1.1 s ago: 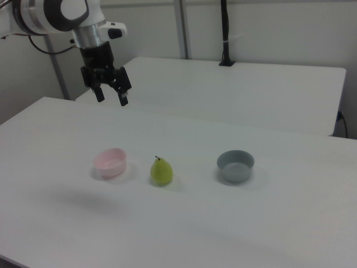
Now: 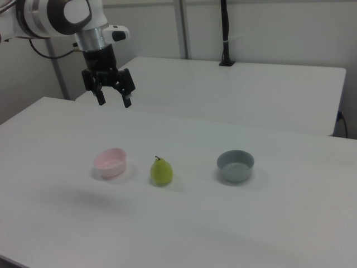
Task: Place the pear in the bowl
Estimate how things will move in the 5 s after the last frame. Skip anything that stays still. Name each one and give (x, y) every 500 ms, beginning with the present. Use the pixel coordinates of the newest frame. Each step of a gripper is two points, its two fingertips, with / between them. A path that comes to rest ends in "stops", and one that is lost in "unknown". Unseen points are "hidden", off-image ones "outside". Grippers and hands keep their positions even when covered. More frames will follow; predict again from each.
green pear: (161, 172) (161, 172) (161, 172) (161, 172) (161, 172) (163, 172) (163, 169) (153, 148) (144, 127) (124, 119) (97, 121)
gripper: (128, 106)/(104, 105) (142, 117)/(116, 117) (155, 140)/(130, 138) (169, 159)/(145, 156) (175, 171)/(152, 169) (176, 175)/(156, 173) (176, 172)/(157, 171) (172, 143)/(152, 142) (164, 124)/(143, 122) (133, 122)/(113, 121) (109, 125)/(90, 123)

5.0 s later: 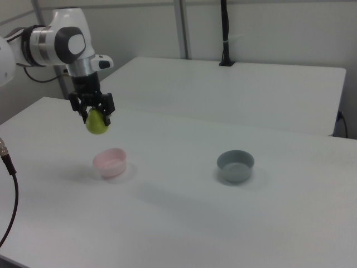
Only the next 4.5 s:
green pear: (96, 121) (100, 133) (104, 145) (107, 152) (107, 154) (108, 156) (110, 160) stops
gripper: (108, 125)/(89, 123) (113, 145)/(94, 144) (117, 152)/(99, 152) (118, 155)/(100, 155) (118, 157)/(100, 156) (119, 157)/(100, 156) (119, 156)/(99, 155) (118, 136)/(97, 136) (122, 117)/(100, 115) (125, 111)/(103, 107)

